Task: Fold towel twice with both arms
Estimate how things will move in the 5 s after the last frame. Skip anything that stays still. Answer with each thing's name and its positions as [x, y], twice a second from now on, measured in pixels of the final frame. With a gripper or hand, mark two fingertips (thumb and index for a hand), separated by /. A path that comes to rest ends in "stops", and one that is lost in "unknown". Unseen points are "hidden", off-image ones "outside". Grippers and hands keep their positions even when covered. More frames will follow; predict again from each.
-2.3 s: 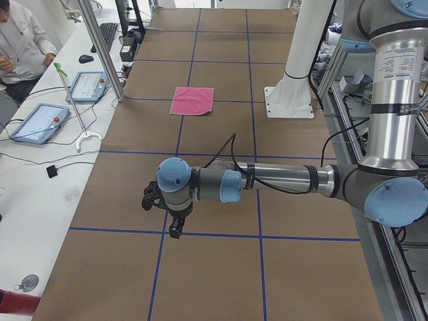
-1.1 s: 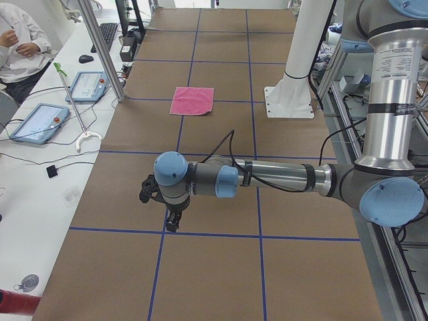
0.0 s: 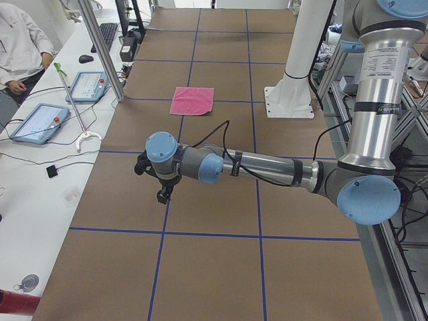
hand on the left: [25, 86]/[23, 90] [25, 86]/[23, 90] [25, 86]/[23, 90] [25, 86]/[23, 90] [15, 70]/[15, 74] [16, 64]/[17, 68] [22, 62]/[23, 67] [19, 54]/[21, 57] [16, 45]/[20, 47] [16, 37]/[20, 38] [18, 33]/[22, 35]
hand on the right: [43, 63]/[45, 68] [43, 63]/[45, 68] [43, 63]/[45, 68] [43, 63]/[45, 68] [43, 61]/[45, 66] [45, 60]/[47, 65] [46, 57]/[48, 62] [36, 48]/[36, 52] [27, 38]/[25, 43] [23, 32]/[19, 36] [24, 31]/[20, 34]
robot's left gripper: [168, 200]/[179, 179] [168, 176]/[176, 157] [171, 154]/[175, 136] [177, 137]/[177, 121] [187, 122]/[184, 107] [197, 116]/[190, 102] [205, 114]/[198, 101] [205, 115]/[199, 104] [205, 114]/[201, 106] stops
robot's right gripper: [215, 9]/[214, 4] [208, 19]/[210, 15] [203, 29]/[205, 25] [199, 44]/[203, 41] [198, 57]/[205, 54] [198, 63]/[207, 62] [200, 68]/[210, 67] stops

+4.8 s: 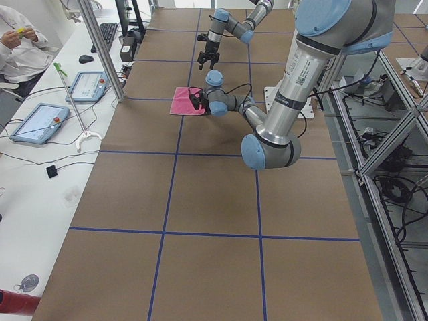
hand on the right: [23, 30]/[19, 33] [25, 31]/[22, 35] [26, 32]/[24, 36] [26, 32]/[25, 37] [26, 34]/[24, 38] [29, 37]/[26, 40] [25, 34]/[22, 38] stops
robot's left gripper: [205, 113]/[203, 108] [207, 113]/[205, 108] [207, 111]/[206, 109] [207, 110]/[207, 109] [208, 107]/[208, 107] [208, 105]/[208, 105] [208, 104]/[208, 104] [207, 103]/[207, 103] stops
robot's right gripper: [201, 70]/[211, 69] [201, 70]/[211, 69] [201, 70]/[211, 69] [203, 72]/[213, 71] [211, 79]/[220, 78] [214, 84]/[223, 81] [215, 85]/[223, 83] [216, 86]/[221, 84] [216, 86]/[221, 85] [213, 85]/[221, 85] [211, 87]/[219, 87]

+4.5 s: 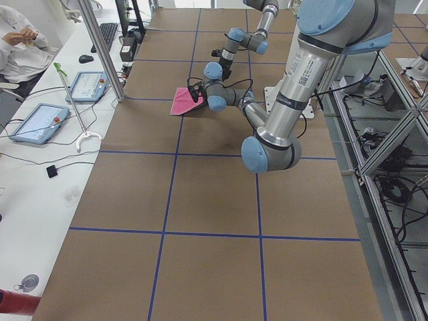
hand on the left: [21, 35]/[26, 38] [21, 35]/[25, 38] [21, 35]/[25, 38] [20, 34]/[24, 37] [20, 32]/[24, 35] [18, 31]/[22, 33] stops
robot's left gripper: [205, 102]/[204, 101] [205, 102]/[204, 101] [205, 102]/[205, 102] [205, 102]/[205, 102] [205, 103]/[205, 102] [205, 103]/[205, 102] [205, 102]/[205, 102] [210, 101]/[210, 101] [213, 99]/[213, 99] [213, 99]/[213, 99] [210, 103]/[210, 103]
robot's right gripper: [213, 85]/[221, 85] [211, 88]/[219, 88] [211, 89]/[218, 88] [211, 89]/[217, 89] [211, 90]/[217, 89] [214, 89]/[214, 89] [213, 86]/[213, 86] [215, 80]/[215, 80] [218, 74]/[218, 74] [219, 75]/[219, 75] [215, 75]/[215, 75]

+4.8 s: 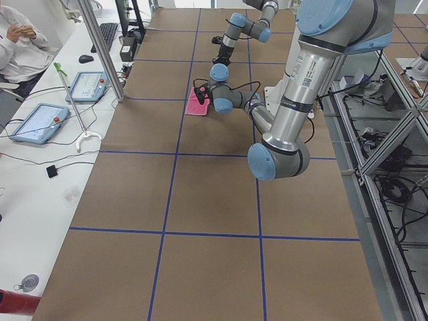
hand on the left: [17, 27]/[21, 31] [16, 28]/[20, 31] [18, 28]/[21, 31] [62, 20]/[64, 24] [72, 21]/[75, 25] [81, 24]/[84, 28] [83, 23]/[87, 27] [84, 22]/[87, 26] [84, 21]/[87, 25] [59, 27]/[63, 31] [35, 35]/[39, 39]
hand on the right: [24, 29]/[19, 31] [28, 31]/[24, 34] [32, 34]/[28, 36] [42, 46]/[39, 49] [43, 46]/[40, 50] [43, 47]/[40, 51] [43, 46]/[40, 50] [43, 46]/[39, 50] [43, 46]/[38, 49] [42, 43]/[37, 47] [40, 41]/[36, 45]
robot's left gripper: [212, 102]/[212, 102] [208, 102]/[208, 102] [204, 99]/[204, 99] [199, 99]/[199, 99] [197, 101]/[197, 101] [195, 102]/[195, 102] [193, 102]/[193, 102] [192, 104]/[192, 103] [191, 105]/[191, 105] stops
robot's right gripper: [217, 75]/[217, 75] [212, 75]/[212, 75] [210, 74]/[210, 74] [207, 74]/[207, 74] [204, 75]/[204, 75] [203, 76]/[203, 76] [203, 76]/[203, 76] [203, 76]/[203, 76] [199, 80]/[199, 80] [198, 80]/[198, 80] [196, 78]/[197, 78]

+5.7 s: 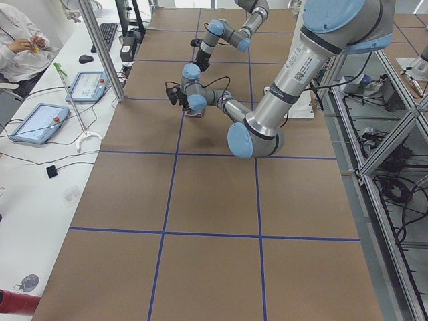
hand on the left: [28, 41]/[33, 45] [28, 41]/[32, 45] [27, 41]/[32, 45] [26, 40]/[31, 44] [25, 38]/[30, 42] [15, 29]/[17, 30] [5, 18]/[3, 16] [6, 21]/[5, 18] [8, 24]/[9, 22] [12, 29]/[14, 28] [21, 37]/[25, 40]
robot's left gripper: [184, 110]/[181, 104] [184, 107]/[181, 101] [190, 106]/[186, 98] [190, 109]/[186, 101] [190, 110]/[186, 102] [188, 110]/[183, 102] [180, 110]/[176, 102] [176, 107]/[171, 99] [175, 105]/[170, 96] [176, 109]/[171, 97] [177, 114]/[173, 99]
robot's right gripper: [192, 76]/[197, 76] [192, 76]/[198, 76] [191, 76]/[201, 75] [191, 76]/[202, 75] [193, 75]/[204, 73] [193, 72]/[204, 70] [193, 71]/[203, 69] [193, 71]/[203, 69] [193, 72]/[204, 71] [192, 80]/[203, 78] [189, 84]/[200, 83]

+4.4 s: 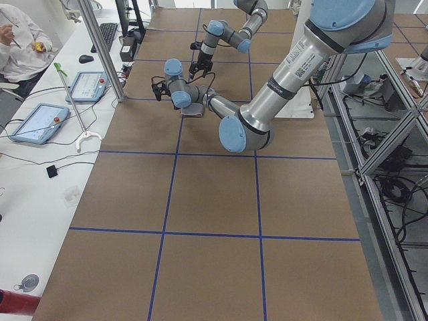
hand on the left: [10, 27]/[12, 25] [20, 36]/[23, 38] [26, 42]/[31, 46] [27, 42]/[32, 46] [27, 42]/[32, 46] [27, 43]/[32, 47] stops
robot's left gripper: [175, 107]/[171, 96] [177, 113]/[172, 99] [178, 114]/[173, 99] [178, 114]/[173, 100] [178, 115]/[173, 101] [178, 115]/[173, 101] [178, 115]/[173, 101] [178, 115]/[173, 101] [179, 114]/[175, 100] [187, 112]/[183, 98] [193, 114]/[189, 99]
robot's right gripper: [192, 79]/[203, 77] [190, 83]/[201, 82] [189, 87]/[201, 86] [191, 89]/[202, 87] [189, 88]/[200, 87] [187, 88]/[198, 87] [183, 89]/[194, 88] [172, 79]/[183, 80] [171, 74]/[182, 74] [181, 67]/[190, 65] [189, 60]/[196, 56]

